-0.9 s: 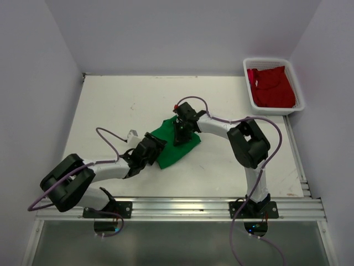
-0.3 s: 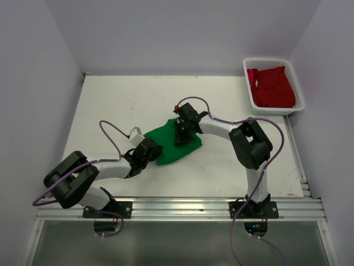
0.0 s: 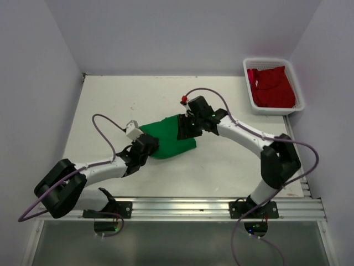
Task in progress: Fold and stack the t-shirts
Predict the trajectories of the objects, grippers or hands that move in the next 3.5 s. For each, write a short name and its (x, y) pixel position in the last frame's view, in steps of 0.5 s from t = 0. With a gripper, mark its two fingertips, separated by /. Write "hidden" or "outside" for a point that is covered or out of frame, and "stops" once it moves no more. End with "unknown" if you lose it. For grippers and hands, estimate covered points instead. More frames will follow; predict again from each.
folded green t-shirt: (168, 137) (136, 117) (115, 104) (105, 93) (97, 84) (96, 84) (99, 83) (102, 85)
robot's left gripper: (156, 138)/(156, 138) (123, 123)/(123, 123) (107, 117)/(107, 117) (99, 102)/(99, 102) (87, 95)/(87, 95) (90, 96)/(90, 96) (97, 96)/(95, 91) (93, 85)/(90, 70)
robot's right gripper: (178, 138)/(185, 137) (191, 134)/(199, 132) (201, 142)/(209, 140) (205, 147)/(214, 146) (205, 148)/(213, 147) (201, 149)/(209, 148) (204, 153)/(212, 152) (201, 154)/(209, 152)

